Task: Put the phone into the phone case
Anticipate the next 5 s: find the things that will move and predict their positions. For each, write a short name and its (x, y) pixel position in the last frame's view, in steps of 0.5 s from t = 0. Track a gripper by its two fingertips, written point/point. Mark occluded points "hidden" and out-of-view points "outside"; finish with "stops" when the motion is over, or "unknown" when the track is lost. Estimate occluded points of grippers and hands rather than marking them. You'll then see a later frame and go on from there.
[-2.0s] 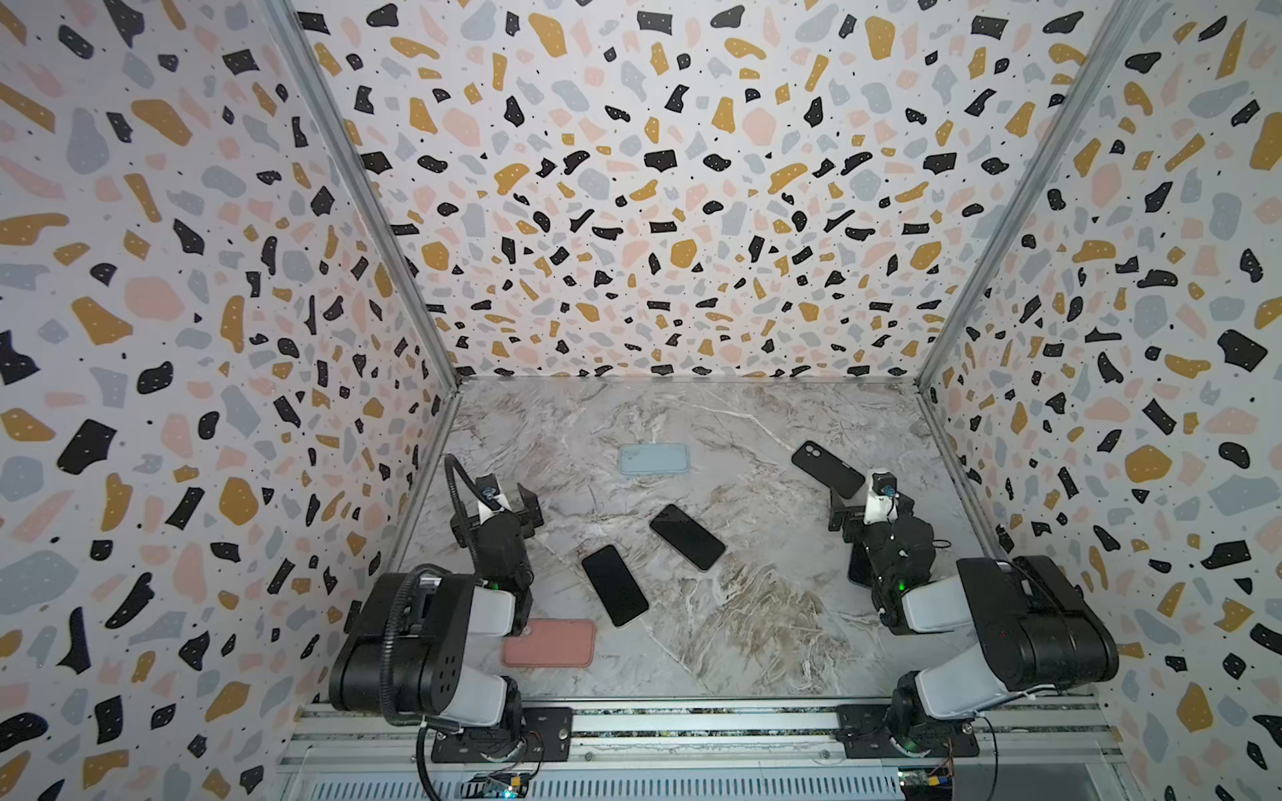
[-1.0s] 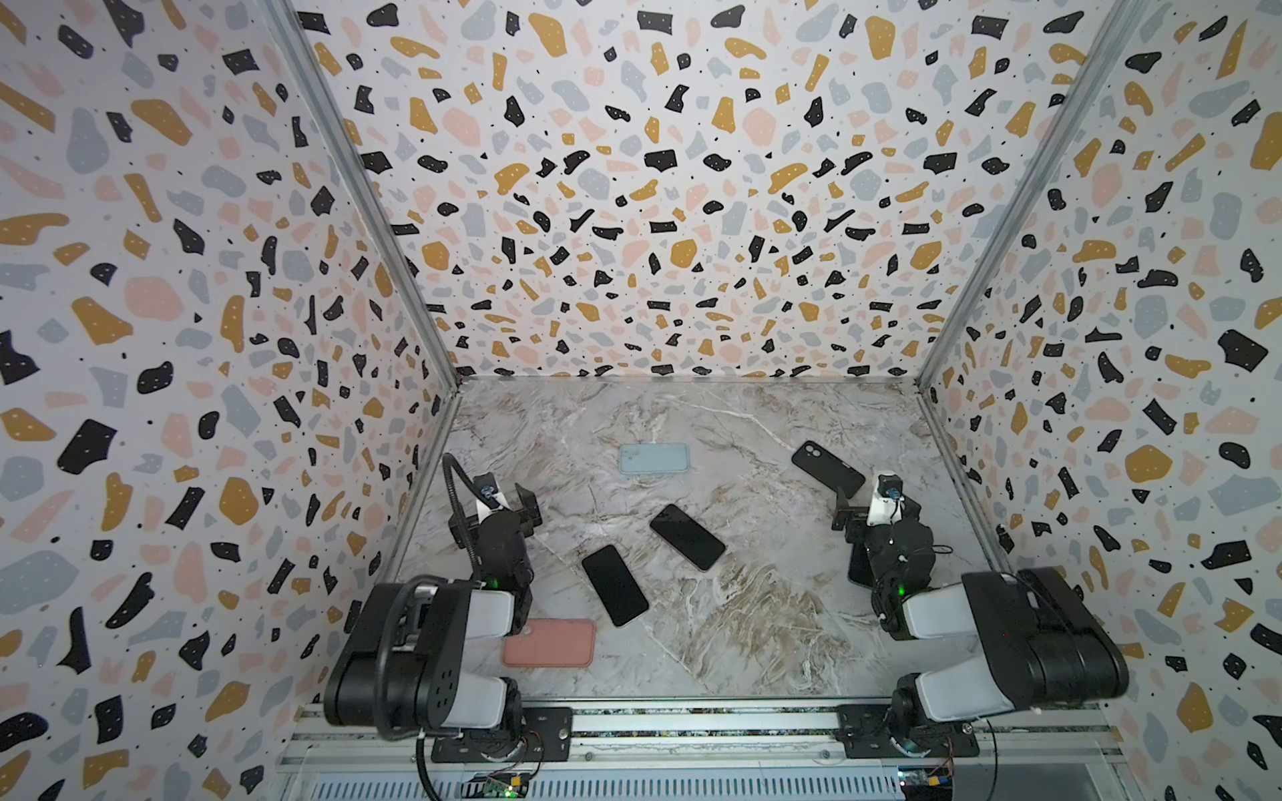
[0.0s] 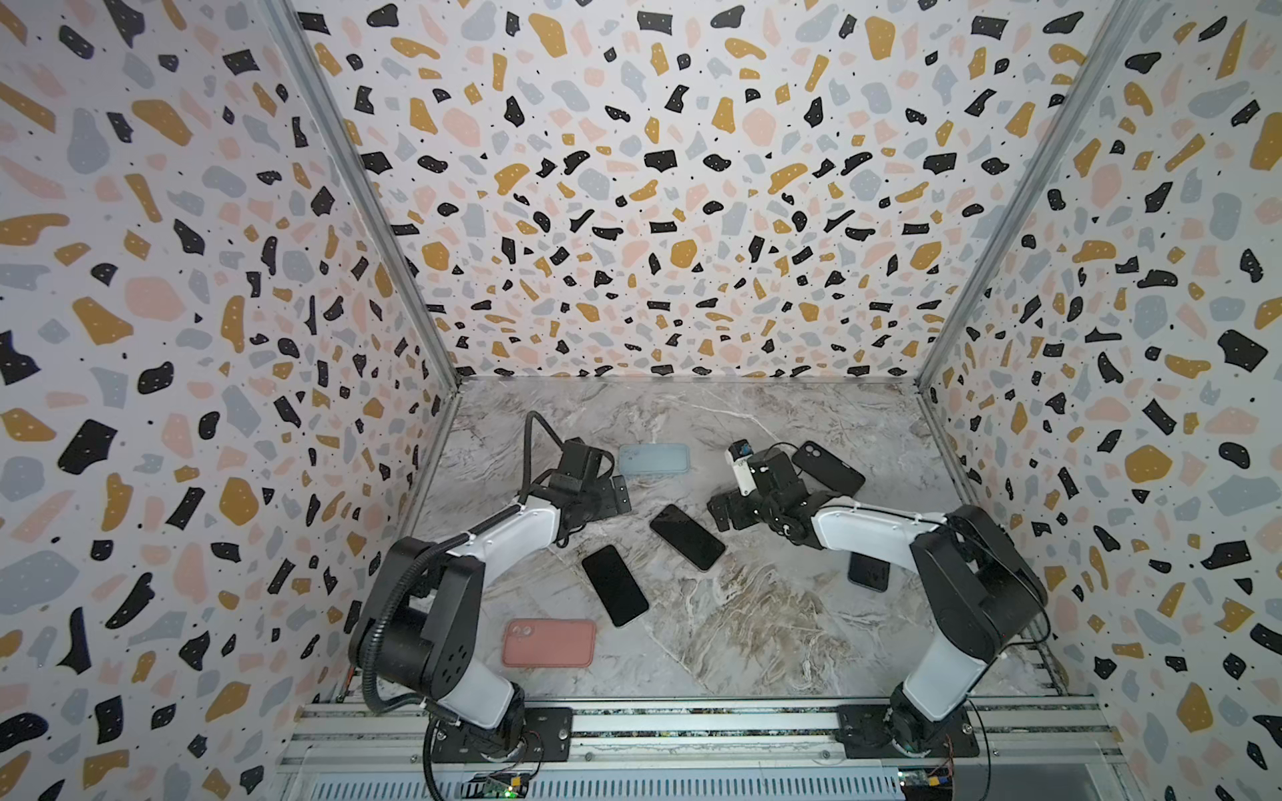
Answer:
light blue phone case: (653, 459) (653, 459) (656, 459) (657, 460) (660, 469) (674, 483) (679, 487) stops
robot's left gripper: (577, 503)/(621, 492) (597, 520)/(637, 507) (614, 493)/(649, 476) (619, 477)/(653, 460) (623, 465)/(655, 449) (652, 472)/(683, 457) (666, 495)/(699, 482) (629, 504)/(665, 490) (623, 515)/(660, 501) stops
robot's right gripper: (709, 502)/(748, 489) (688, 496)/(720, 481) (680, 456)/(706, 447) (671, 440)/(687, 435) (674, 453)/(683, 450) (681, 474)/(690, 471) (701, 500)/(716, 495) (692, 540)/(710, 525) (676, 552)/(700, 525) (673, 560)/(697, 532) (681, 572)/(706, 552)

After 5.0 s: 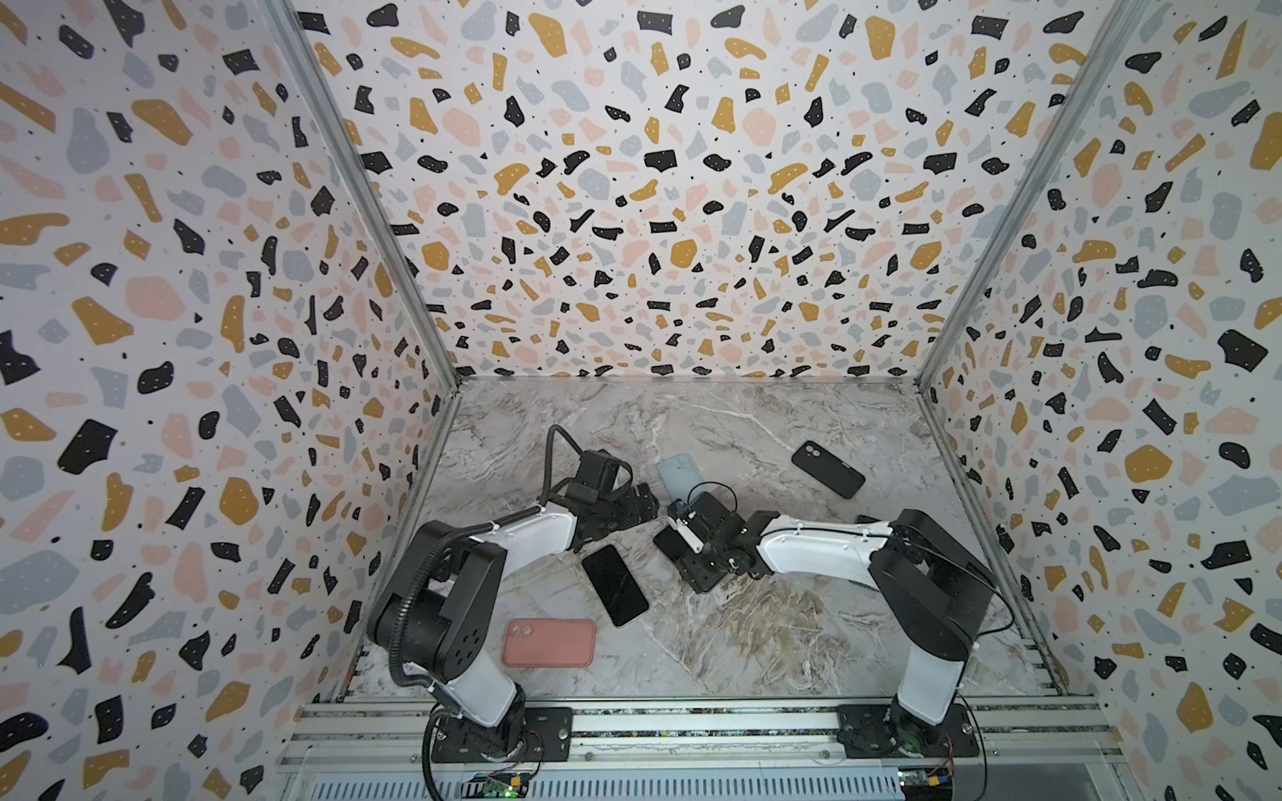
black phone: (687, 559) (713, 579) (714, 578) (715, 577) (715, 577) (717, 577) (721, 565) (728, 536) (737, 519) (747, 515) (751, 513)
robot's left gripper: (619, 517)/(657, 503) (651, 550)/(676, 540) (675, 560)/(687, 550) (682, 558)/(686, 555) (685, 554)/(686, 553) (687, 552)/(688, 551) (690, 547)/(691, 546) (697, 511)/(698, 511) (701, 502)/(701, 501) (711, 502)/(712, 501) (715, 501)/(715, 500)
robot's right gripper: (681, 572)/(706, 552) (702, 596)/(729, 578) (701, 596)/(728, 580) (700, 594)/(727, 579) (700, 593)/(727, 578) (702, 590)/(736, 572) (723, 558)/(757, 547) (768, 528)/(791, 541) (784, 533)/(788, 556) (783, 528)/(780, 547) (781, 528)/(780, 534)

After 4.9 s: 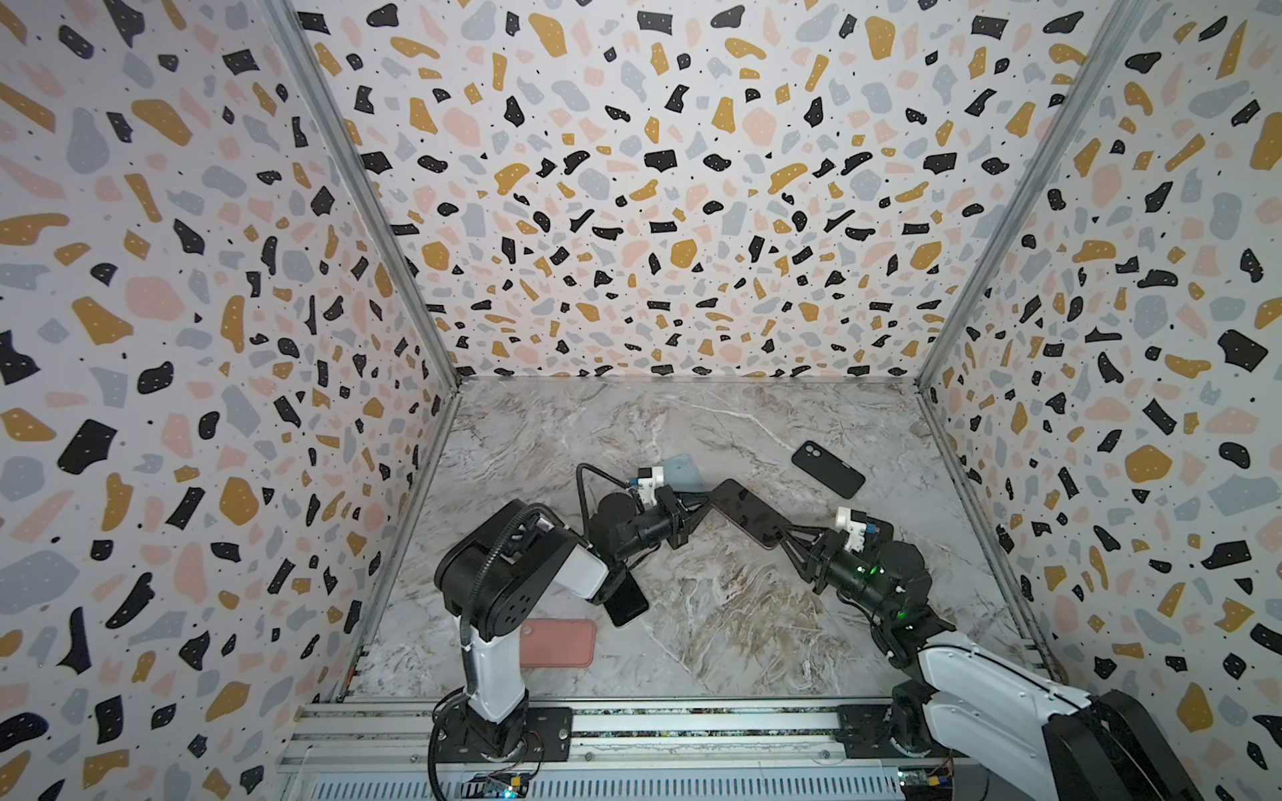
light blue phone case: (685, 487) (685, 487) (685, 487) (685, 487) (685, 487) (685, 487) (685, 487) (695, 496) (711, 505) stops
black phone: (751, 513) (751, 513) (755, 515) (754, 526) (743, 535) stops
robot's left gripper: (715, 500)/(715, 499) (715, 501)/(715, 500) (715, 509)/(717, 493) (686, 459)/(708, 450) (660, 456)/(688, 456) (663, 450)/(691, 453) (663, 456)/(689, 459) (665, 471)/(690, 474) (670, 495)/(689, 498) (678, 479)/(694, 483) (682, 483)/(685, 484)

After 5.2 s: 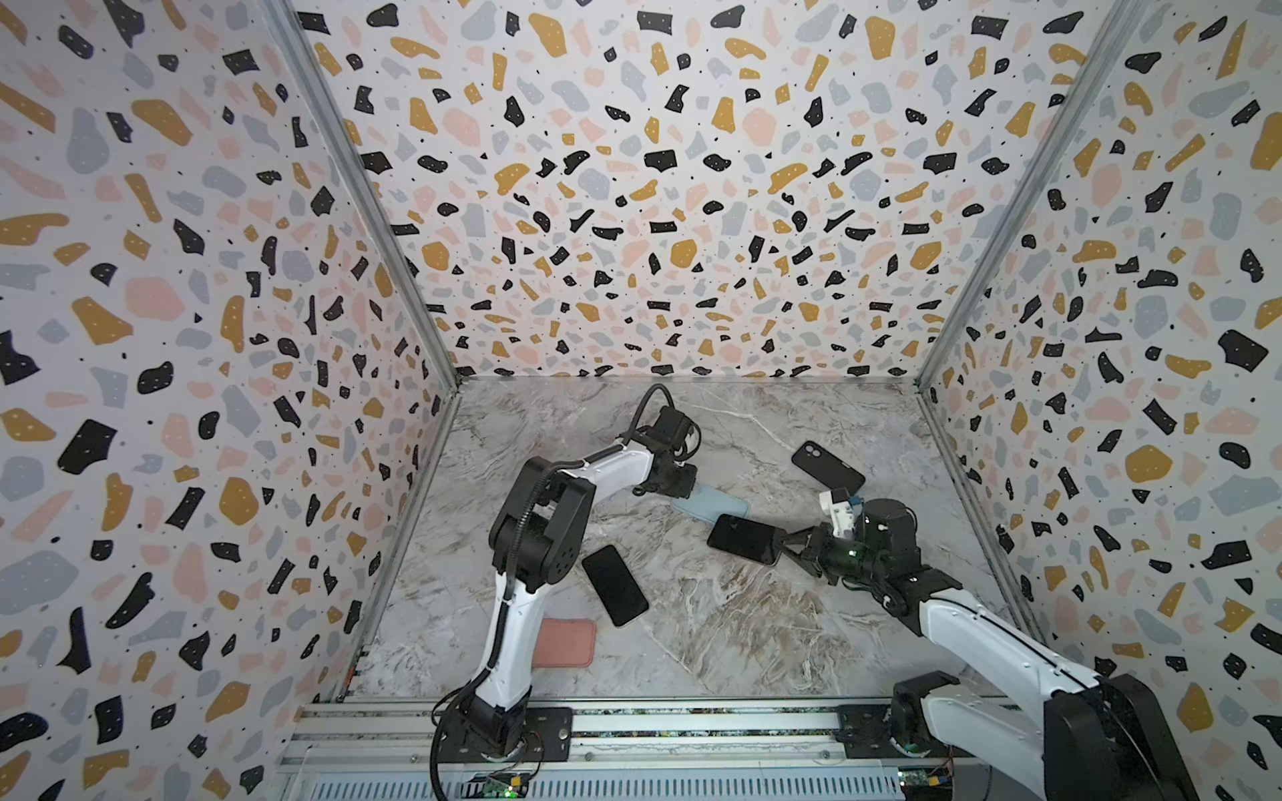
light blue phone case: (711, 505) (702, 518) (707, 536) (713, 552) (717, 557) (716, 558) (715, 556) stops
black phone: (747, 539) (747, 531) (732, 534) (720, 543) (719, 555) (718, 556) (717, 553) (716, 551) stops
robot's left gripper: (680, 486)/(682, 486) (670, 502)/(670, 502) (661, 526)/(661, 526) (670, 544)/(672, 544) (666, 540)/(677, 539) (662, 545)/(681, 543) (665, 541)/(686, 538) (666, 542)/(687, 539) stops
robot's right gripper: (776, 540)/(777, 541) (776, 531)/(778, 533) (767, 524)/(768, 526) (750, 538)/(751, 539) (747, 550)/(749, 551) (746, 546)/(747, 547) (746, 542)/(747, 543) (747, 544)/(749, 545) (742, 545)/(744, 546) stops

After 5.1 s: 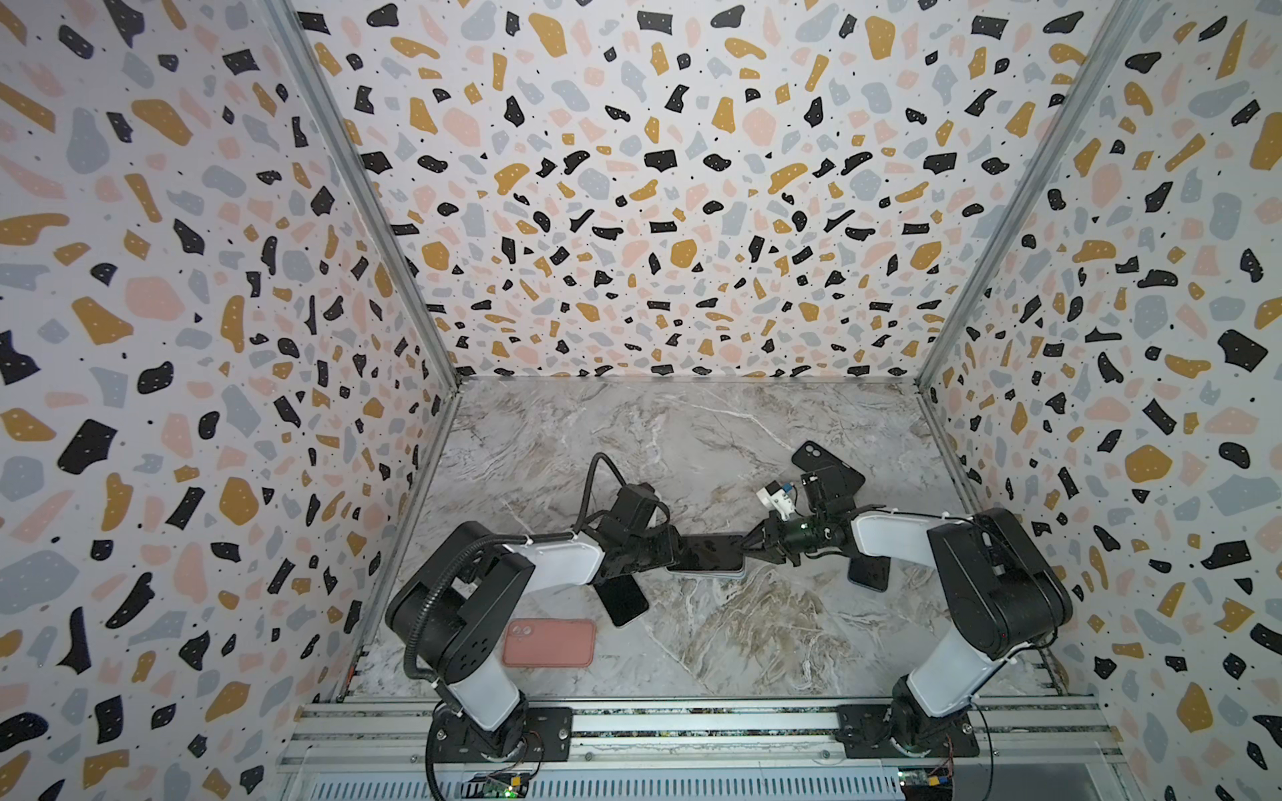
robot's left gripper: (669, 552)/(687, 547) (666, 551)/(685, 546) (666, 551)/(684, 546) (669, 553)/(687, 549) (660, 552)/(680, 549) (677, 586)/(700, 586) (689, 582)/(711, 582) (686, 563)/(705, 562) (691, 555)/(708, 554) (691, 563)/(709, 559) (689, 571)/(702, 567)
robot's right gripper: (736, 547)/(738, 549) (734, 550)/(735, 551) (733, 551)/(736, 553) (731, 557)/(742, 563) (742, 557)/(757, 563) (747, 548)/(763, 551) (735, 555)/(752, 556) (731, 563)/(746, 563) (718, 584)/(731, 583) (720, 575)/(732, 574) (722, 566)/(734, 567)

